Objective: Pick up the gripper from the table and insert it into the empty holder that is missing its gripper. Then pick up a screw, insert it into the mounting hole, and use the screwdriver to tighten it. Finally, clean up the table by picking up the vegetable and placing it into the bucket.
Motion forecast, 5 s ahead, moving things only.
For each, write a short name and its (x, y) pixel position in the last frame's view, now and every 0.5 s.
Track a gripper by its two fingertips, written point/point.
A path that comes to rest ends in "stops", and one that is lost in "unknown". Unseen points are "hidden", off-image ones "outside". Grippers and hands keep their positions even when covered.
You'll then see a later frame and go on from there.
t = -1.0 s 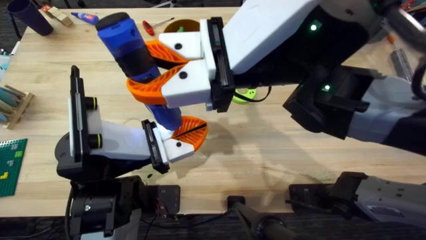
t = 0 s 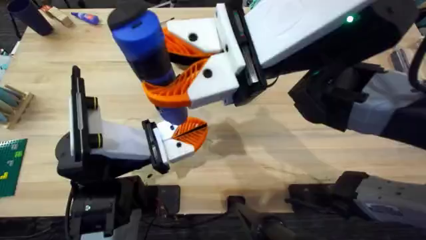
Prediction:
blue and black electric screwdriver: (148, 61) (144, 64) (140, 66) (136, 69) (133, 72) (131, 75) (131, 77) (130, 78) stops
right gripper: (142, 84)/(142, 44) (139, 87)/(138, 46) (135, 91)/(134, 49) (132, 94)/(130, 52) (129, 97)/(126, 54) (127, 98)/(124, 57) (127, 99)/(123, 58) (127, 100)/(123, 59) stops

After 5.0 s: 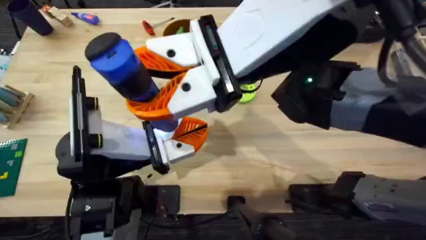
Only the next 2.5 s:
blue and black electric screwdriver: (130, 80) (130, 80) (130, 81) (130, 81) (124, 65) (114, 43)
right gripper: (126, 101)/(121, 61) (126, 101)/(121, 61) (126, 101)/(121, 62) (126, 101)/(121, 62) (118, 87)/(114, 45) (104, 66)/(102, 20)

